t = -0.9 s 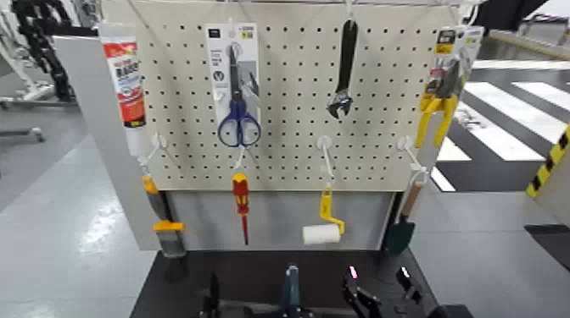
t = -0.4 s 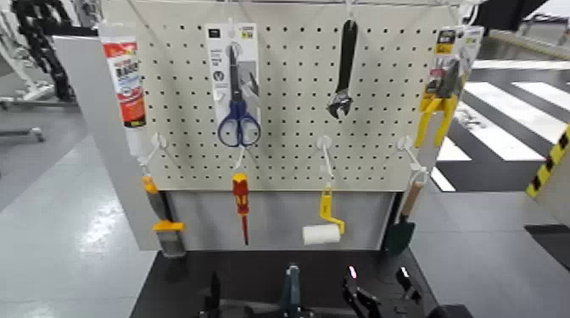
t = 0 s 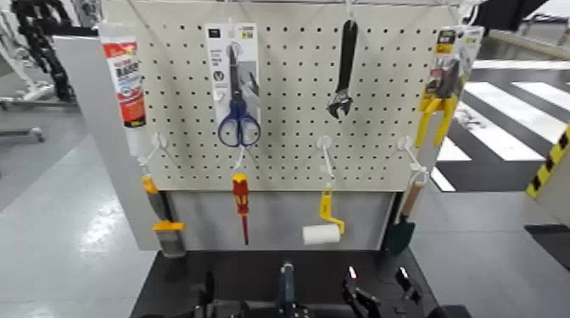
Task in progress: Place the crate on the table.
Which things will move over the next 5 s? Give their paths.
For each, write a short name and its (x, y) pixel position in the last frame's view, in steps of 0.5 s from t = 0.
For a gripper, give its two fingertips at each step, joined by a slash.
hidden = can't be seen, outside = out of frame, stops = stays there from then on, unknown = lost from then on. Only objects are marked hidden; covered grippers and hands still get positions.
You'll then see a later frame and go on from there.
dark blue crate with handle: (288, 314) (283, 312) (279, 310) (276, 305) (276, 302) stops
robot's left gripper: outside/(311, 316) (303, 313)/(303, 312) (298, 299)/(298, 297) (294, 283)/(294, 282) (294, 271)/(294, 269) (295, 265)/(296, 264) (296, 264)/(296, 263) (296, 264)/(296, 260) (292, 275)/(292, 256) (272, 270)/(278, 251) (223, 258)/(244, 249)

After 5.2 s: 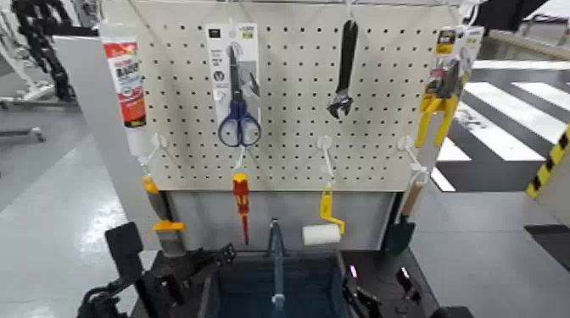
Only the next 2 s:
robot's left gripper: (205, 256)/(232, 250) (166, 250)/(206, 253) (156, 258)/(201, 263) (151, 268)/(198, 273) (151, 271)/(198, 275)

